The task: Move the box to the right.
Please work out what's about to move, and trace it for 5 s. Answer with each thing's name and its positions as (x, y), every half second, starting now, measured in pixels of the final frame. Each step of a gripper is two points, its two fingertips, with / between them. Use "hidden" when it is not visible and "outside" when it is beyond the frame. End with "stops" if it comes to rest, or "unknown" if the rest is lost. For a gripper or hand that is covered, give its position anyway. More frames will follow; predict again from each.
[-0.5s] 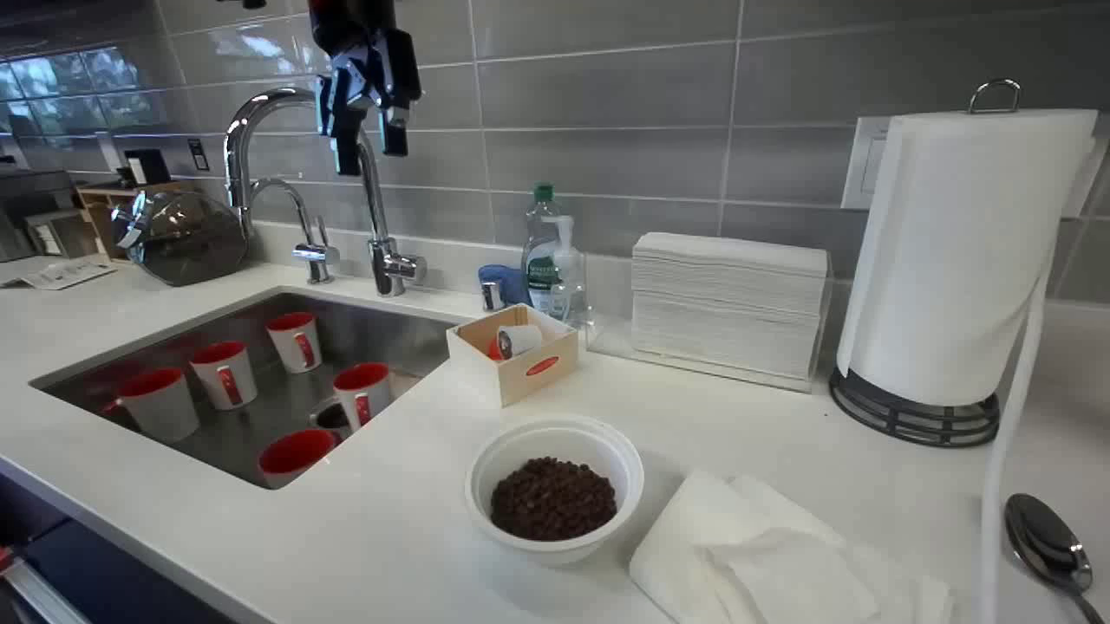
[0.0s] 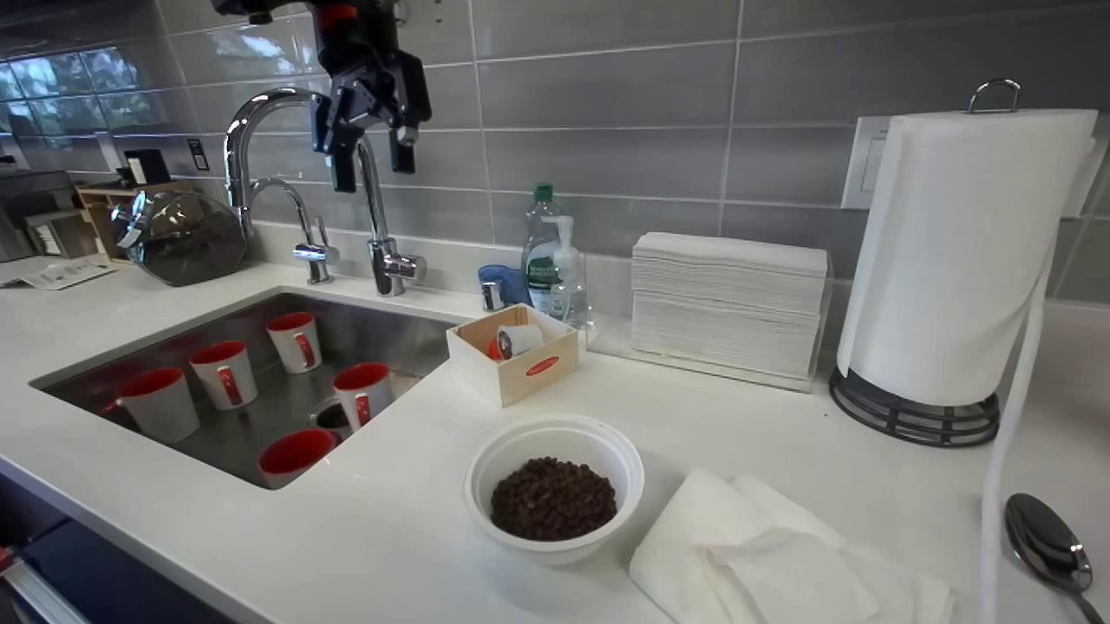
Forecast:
small wooden box: (513, 354) (513, 354) (513, 354) (513, 354) (513, 354) (513, 354) (519, 350) (523, 368) (544, 387) (571, 397) (616, 397)
white coffee pod: (519, 341) (519, 341) (519, 341) (519, 341) (519, 341) (519, 341) (525, 336) (495, 349) (513, 369) (542, 378) (579, 371)
small red-orange item: (501, 354) (501, 354) (501, 354) (501, 354) (501, 354) (501, 354) (508, 348) (516, 360) (543, 378) (570, 386) (613, 381)
gripper: (408, 173)/(352, 192) (464, 243)/(393, 255) (475, 304)/(407, 316) (484, 322)/(419, 336) (488, 334)/(426, 348) (482, 354)/(444, 363) (474, 358)/(463, 360) (474, 367)/(472, 367) (501, 380)/(498, 380) (537, 382)/(534, 382) (589, 368)/(586, 367)

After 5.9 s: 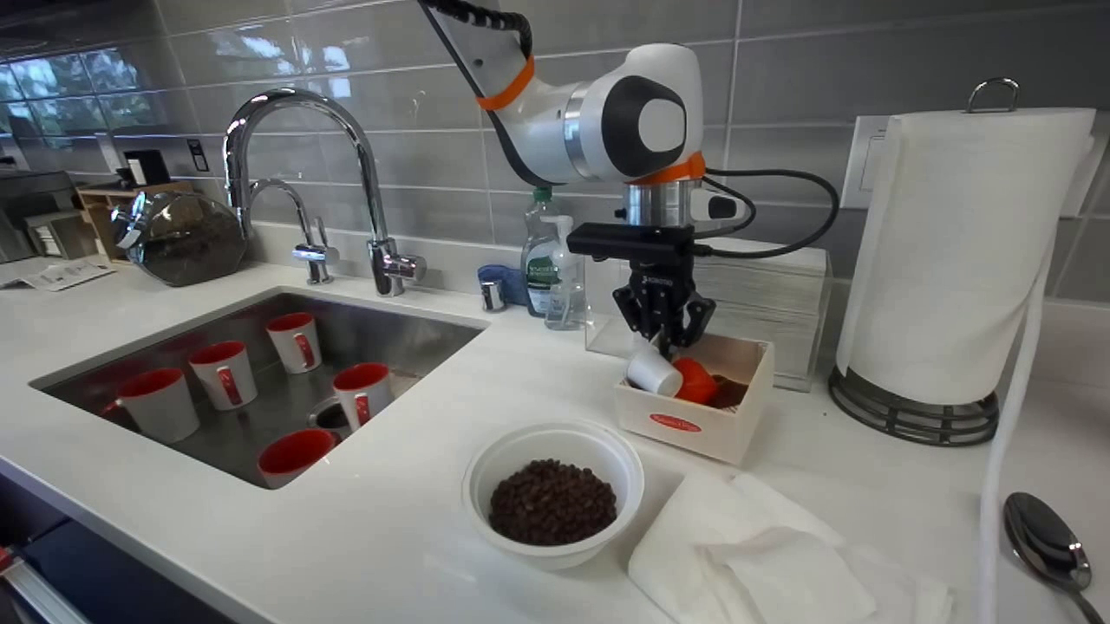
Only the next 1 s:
gripper: (664, 367)/(662, 367) (691, 362)/(655, 354) (701, 294)/(638, 288)

